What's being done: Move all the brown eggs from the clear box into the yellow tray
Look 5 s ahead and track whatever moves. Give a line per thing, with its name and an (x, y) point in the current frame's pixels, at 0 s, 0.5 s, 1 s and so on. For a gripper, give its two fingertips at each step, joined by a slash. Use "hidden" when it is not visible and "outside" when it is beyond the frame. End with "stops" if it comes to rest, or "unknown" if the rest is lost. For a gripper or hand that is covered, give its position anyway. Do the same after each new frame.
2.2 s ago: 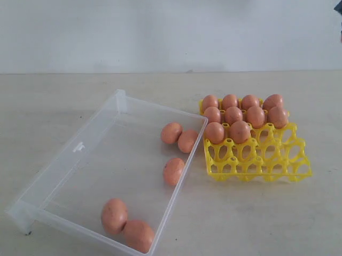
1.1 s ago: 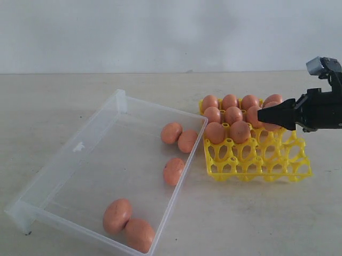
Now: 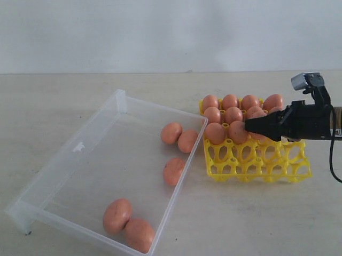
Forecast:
brown egg: (259, 126) (260, 128) (261, 130) (263, 131) stops
brown egg: (117, 216) (117, 216) (117, 216) (117, 216) (117, 216) (117, 216) (117, 216) (117, 216) (115, 211) (105, 185) (94, 159)
robot's right gripper: (247, 124)/(258, 121) (248, 121)/(260, 118) (247, 120)/(260, 116) (248, 115)/(262, 111) (259, 54)/(259, 54) (186, 73)/(186, 73) (111, 178)/(114, 176) (88, 205)/(130, 193) (92, 208)/(134, 203) (92, 208)/(134, 206) (95, 212)/(124, 213)

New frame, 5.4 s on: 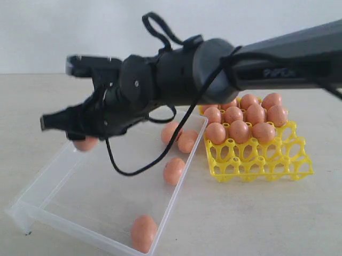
brown egg: (86, 139) (49, 44) hidden hidden (302, 84) (281, 100) (293, 117) (286, 130) (287, 128) (286, 127) (285, 131)
robot's right gripper: (68, 136)/(97, 132) (36, 31)/(70, 43) outside outside (305, 57)/(325, 69) (276, 72)/(293, 76) (290, 101)/(307, 101) (276, 127)/(292, 122) (276, 118)/(292, 115) (273, 115)/(291, 112) (271, 115)/(292, 112)

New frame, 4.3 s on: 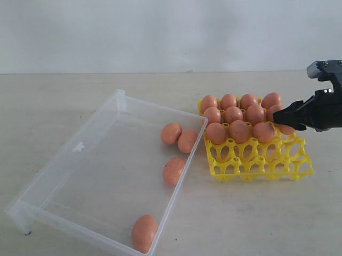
brown egg: (286, 124) (285, 131) stops
brown egg: (172, 133) (172, 133) (172, 133) (172, 133) (172, 133) (172, 133) (170, 133) (166, 132) (164, 135) (141, 123) (178, 95)
robot's right gripper: (276, 116)/(292, 113) (271, 116)/(292, 112) (268, 46)/(268, 46) (183, 86)/(183, 86) (142, 117)/(155, 103) (140, 129)/(169, 123) (153, 114)/(182, 117) (153, 129)/(180, 134) (153, 132)/(174, 135) (89, 116)/(114, 108) (94, 68)/(123, 54)

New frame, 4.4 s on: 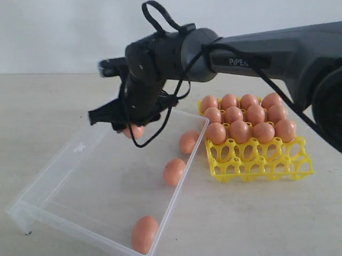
brown egg: (133, 129) (170, 101) (208, 73) (245, 45) (217, 97) (243, 71) (248, 75) (235, 103) (221, 131) (219, 142) (220, 149)
robot's right gripper: (118, 130)/(141, 124) (71, 83)/(100, 71) (309, 58)/outside (225, 35)/(243, 33) (200, 114)/(210, 111) (216, 38)/(226, 41) (230, 111)/(237, 111) (204, 142)/(215, 132) (206, 135)/(217, 126) (206, 135)/(218, 126) (205, 135)/(219, 124)

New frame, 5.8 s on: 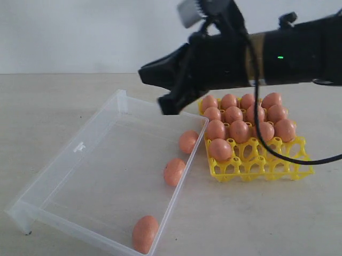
brown egg: (175, 172) (175, 172) (175, 172) (170, 176) (166, 181) (167, 183) (161, 185) (133, 163) (111, 140) (187, 32) (241, 82)
robot's right gripper: (142, 72)/(142, 72) (172, 137)/(172, 137) (139, 169)/(165, 152) (155, 175)/(183, 160) (145, 177)/(174, 165) (154, 187)/(180, 170) (148, 193)/(170, 181) (119, 161)/(141, 152) (86, 144)/(110, 134) (171, 35)/(201, 31) (295, 17)/(313, 21)

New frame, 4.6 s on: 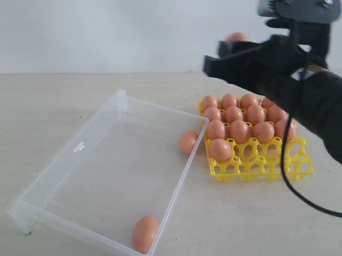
brown egg: (238, 47) (242, 90) (245, 122) (245, 129) (244, 137) (244, 143) (245, 145) (246, 147) stops
robot's right gripper: (221, 46)/(250, 47) (279, 32)/(291, 36) (229, 131)/(239, 126) (237, 134)/(251, 127) (237, 137)/(250, 128) (237, 142)/(249, 133) (235, 144)/(250, 135) (232, 143)/(253, 135) (128, 73)/(128, 73) (153, 99)/(153, 99) (122, 157)/(122, 157)

